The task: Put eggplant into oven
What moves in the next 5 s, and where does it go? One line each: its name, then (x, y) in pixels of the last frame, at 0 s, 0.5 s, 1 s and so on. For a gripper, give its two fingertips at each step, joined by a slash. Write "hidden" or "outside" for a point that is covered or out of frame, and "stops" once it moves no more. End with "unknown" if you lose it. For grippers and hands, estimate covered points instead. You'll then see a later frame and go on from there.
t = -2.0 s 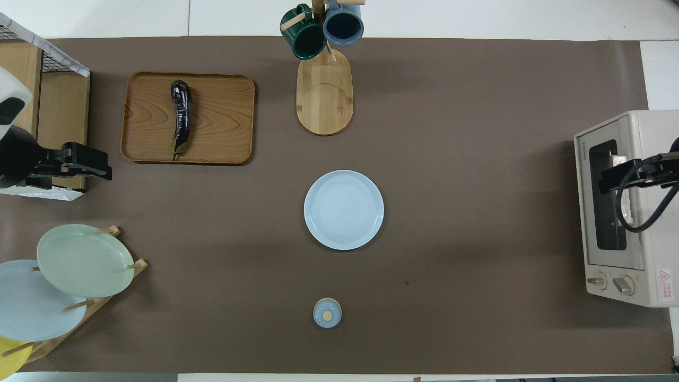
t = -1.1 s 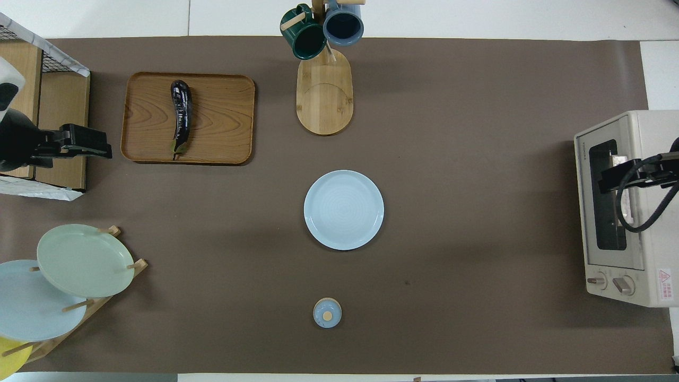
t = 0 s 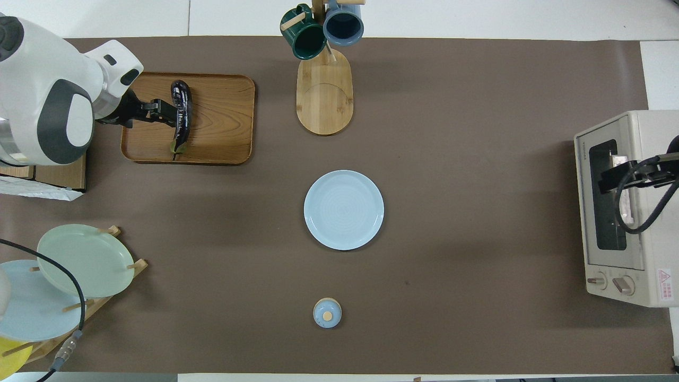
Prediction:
purple eggplant: (181, 117) (181, 117) (181, 117) (180, 116) (173, 113) (221, 139) (325, 204) (341, 208) stops
toaster oven door: (610, 194) (610, 194) (610, 194) (610, 194) (610, 194) (608, 194) (593, 194) (580, 196) (553, 199) stops
robot's left gripper: (170, 120)/(130, 122) (195, 112)/(159, 111) (198, 120)/(164, 117) (189, 119)/(177, 118) (183, 115)/(170, 116) (264, 157)/(250, 158) (335, 198)/(322, 198) (348, 206)/(336, 206) (352, 205)/(333, 206) (339, 185)/(300, 189) (235, 148)/(191, 153)
robot's right gripper: (656, 180)/(604, 186) (611, 180)/(607, 181) (622, 185)/(621, 185) (629, 190)/(629, 190) (628, 195)/(628, 195) (627, 195)/(626, 195) (594, 195)/(594, 195) (536, 191)/(536, 191) (512, 193)/(512, 193) (506, 193)/(506, 193) (458, 183)/(456, 183)

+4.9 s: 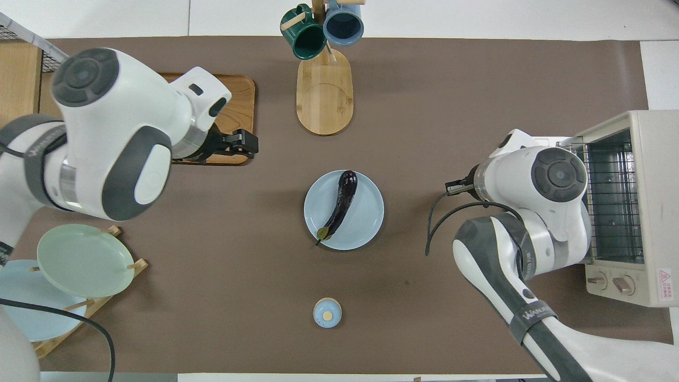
purple eggplant: (339, 206) (339, 206) hidden (339, 206) (345, 206) (371, 207) (422, 194) (474, 173) hidden hidden hidden
light blue plate: (344, 210) (344, 210) (344, 210) (344, 210) (347, 209) (364, 204) (413, 190) (470, 174) hidden (607, 190) (603, 191)
robot's left gripper: (247, 151)/(204, 156) (156, 145)/(109, 150) (134, 185)/(81, 187) (127, 186)/(73, 186) (122, 180)/(67, 179) stops
robot's right gripper: (465, 185)/(464, 185) (400, 177)/(370, 182) (328, 188)/(287, 190) (312, 200)/(278, 203) (312, 213)/(296, 215) (320, 216)/(319, 216) (369, 197)/(368, 197) (473, 183)/(471, 183) (553, 193)/(552, 193) (567, 202)/(565, 202) (580, 200)/(563, 204)

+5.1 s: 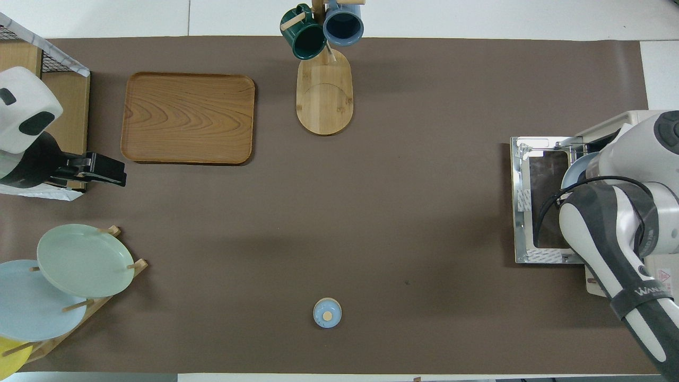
light blue plate: (602, 191) hidden (614, 195) (614, 195) (616, 195) (617, 195) hidden (640, 195) stops
toaster oven door: (550, 199) (550, 199) (550, 199) (550, 199) (552, 199) (570, 196) (600, 194) (610, 194) stops
robot's right gripper: (582, 199)/(558, 205) (539, 182)/(528, 186) (495, 191)/(495, 191) (499, 199)/(499, 199) (507, 200)/(507, 200) (534, 192)/(533, 192) (614, 184)/(613, 184) (617, 177)/(605, 182) (660, 163)/(607, 179) (652, 171)/(598, 187) (664, 173)/(609, 187)

